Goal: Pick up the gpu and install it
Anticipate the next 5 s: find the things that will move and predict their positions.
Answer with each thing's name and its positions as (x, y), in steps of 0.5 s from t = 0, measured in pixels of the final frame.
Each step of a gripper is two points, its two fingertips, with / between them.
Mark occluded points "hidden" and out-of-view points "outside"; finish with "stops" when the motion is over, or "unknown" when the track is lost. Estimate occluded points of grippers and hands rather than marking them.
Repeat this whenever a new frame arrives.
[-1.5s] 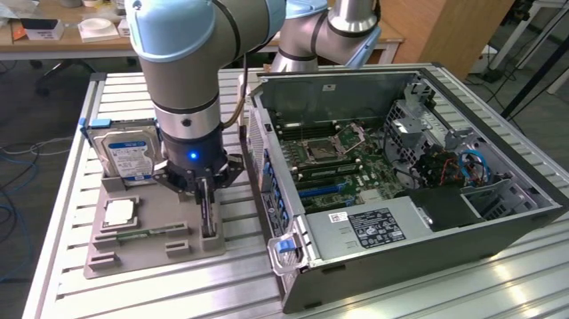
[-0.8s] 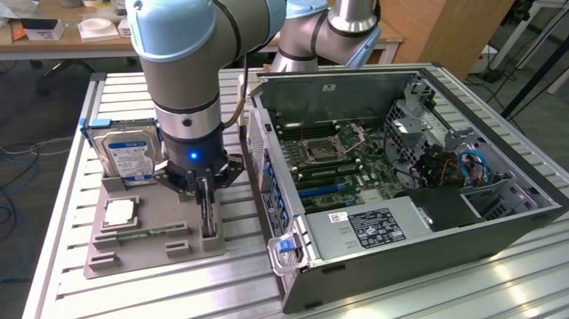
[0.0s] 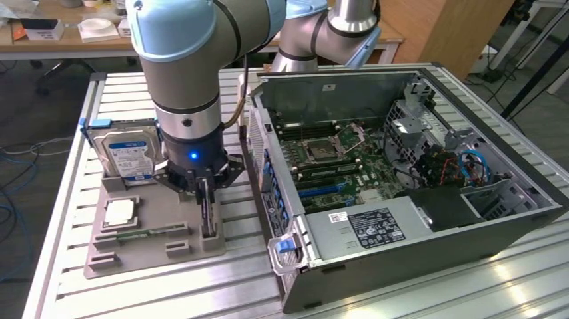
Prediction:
graphics card: (206, 200) (206, 200) (206, 200) (206, 200) (206, 199) (205, 196) (205, 192) (204, 187) (203, 182) (202, 176) (201, 170)
gripper: (211, 201)/(201, 202) (211, 201)/(201, 202) (211, 201)/(201, 202) (211, 201)/(201, 202) (211, 200)/(201, 201) (211, 197)/(200, 198) (210, 193)/(200, 194) (210, 189)/(199, 190) (209, 183)/(198, 184) (208, 176)/(197, 177) (208, 171)/(196, 171)

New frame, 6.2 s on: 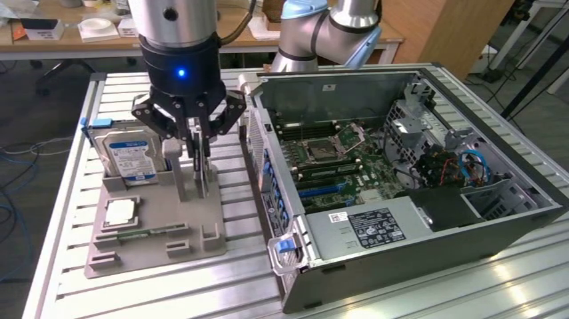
graphics card: (199, 155) (199, 154) (199, 154) (199, 152) (198, 144) (196, 134) (194, 124) (193, 117) (195, 116) (201, 115) (214, 114)
gripper: (206, 155)/(194, 156) (206, 154)/(194, 155) (205, 154)/(193, 155) (204, 152)/(192, 153) (203, 145)/(191, 146) (202, 135)/(189, 136) (201, 123)/(188, 123) (200, 116)/(186, 116) (201, 116)/(187, 116) (207, 115)/(194, 116) (216, 115)/(203, 115)

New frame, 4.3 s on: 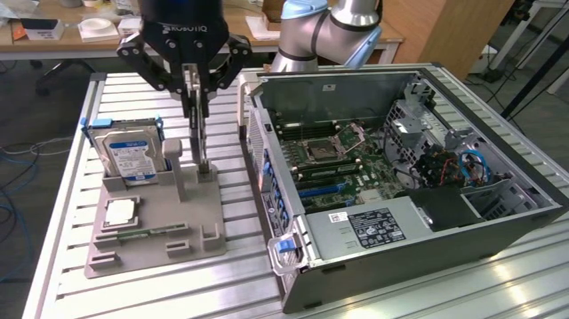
graphics card: (196, 115) (209, 114) (220, 113) (232, 112) (243, 111) (252, 110) (260, 110) (269, 109) (278, 108) (285, 107) (292, 106)
gripper: (204, 116)/(190, 116) (213, 115)/(199, 115) (227, 114)/(214, 114) (236, 113)/(223, 113) (246, 112)/(234, 112) (256, 111)/(244, 112) (267, 110)/(254, 111) (274, 110)/(262, 110) (280, 109)/(268, 109) (288, 108)/(277, 109) (296, 108)/(285, 108)

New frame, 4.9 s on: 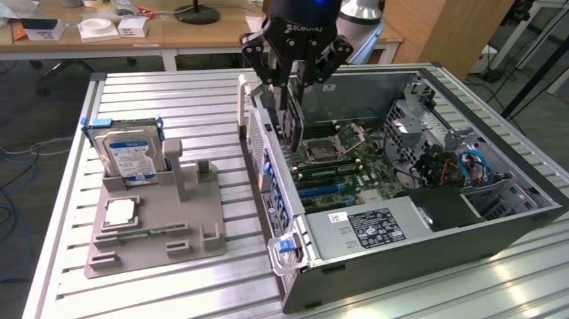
graphics card: (291, 106) (300, 106) (308, 105) (317, 104) (327, 104) (333, 103) (339, 102) (344, 102) (350, 101) (356, 101) (362, 100)
gripper: (295, 108)/(283, 108) (304, 107)/(292, 107) (313, 106)/(302, 107) (322, 105)/(311, 106) (329, 105)/(318, 105) (336, 104)/(325, 105) (342, 103)/(331, 104) (348, 103)/(337, 104) (354, 102)/(344, 103) (360, 102)/(350, 103) (366, 101)/(356, 102)

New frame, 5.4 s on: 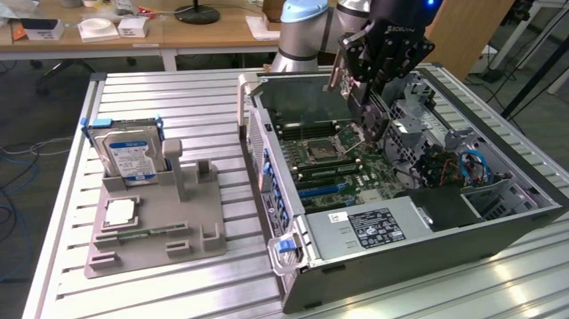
graphics card: (366, 100) (373, 100) (378, 99) (383, 98) stops
gripper: (371, 101)/(361, 102) (376, 100)/(367, 101) (382, 100)/(373, 101) (388, 99)/(379, 100) (393, 99)/(384, 100) stops

